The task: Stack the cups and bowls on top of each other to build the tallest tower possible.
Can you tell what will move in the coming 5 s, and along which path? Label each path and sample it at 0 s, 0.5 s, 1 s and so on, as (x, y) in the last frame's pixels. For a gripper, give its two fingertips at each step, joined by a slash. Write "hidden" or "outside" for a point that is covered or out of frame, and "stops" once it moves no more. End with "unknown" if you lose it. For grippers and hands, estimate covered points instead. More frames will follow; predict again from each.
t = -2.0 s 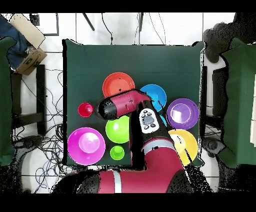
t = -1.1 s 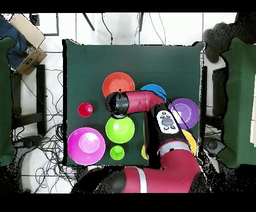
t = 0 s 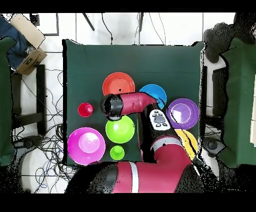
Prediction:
gripper: (113, 108)/(120, 108) (110, 110)/(118, 110) (109, 109)/(116, 109) (109, 109)/(116, 108) (109, 108)/(116, 108) (109, 108)/(116, 108) (110, 109)/(117, 109) (112, 112)/(119, 112) (113, 108)/(120, 108) (113, 97)/(121, 97) (112, 86)/(121, 87)

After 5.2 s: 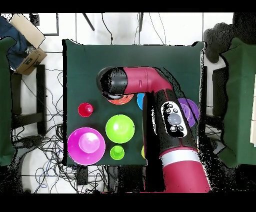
gripper: (112, 82)/(120, 83) (102, 78)/(111, 78) (93, 81)/(101, 81) (96, 82)/(104, 82) (103, 82)/(111, 82) (103, 83)/(111, 83) (100, 85)/(108, 85) (96, 88)/(104, 88) (99, 93)/(107, 92) (102, 93)/(109, 91) (103, 93)/(110, 92)

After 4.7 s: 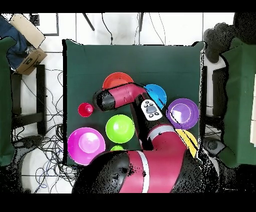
red bowl: (119, 88) (119, 88) (119, 88) (119, 87) (121, 85) (122, 85) (123, 84) (132, 80) (133, 74) (130, 78) (130, 87)
gripper: (102, 93)/(109, 91) (103, 94)/(110, 93) (103, 93)/(110, 92) (104, 93)/(111, 92) (107, 88)/(110, 88) (108, 88)/(110, 87) (111, 85)/(112, 85) (116, 77)/(116, 77) (119, 64)/(119, 64) (113, 75)/(113, 75) (110, 88)/(110, 88)

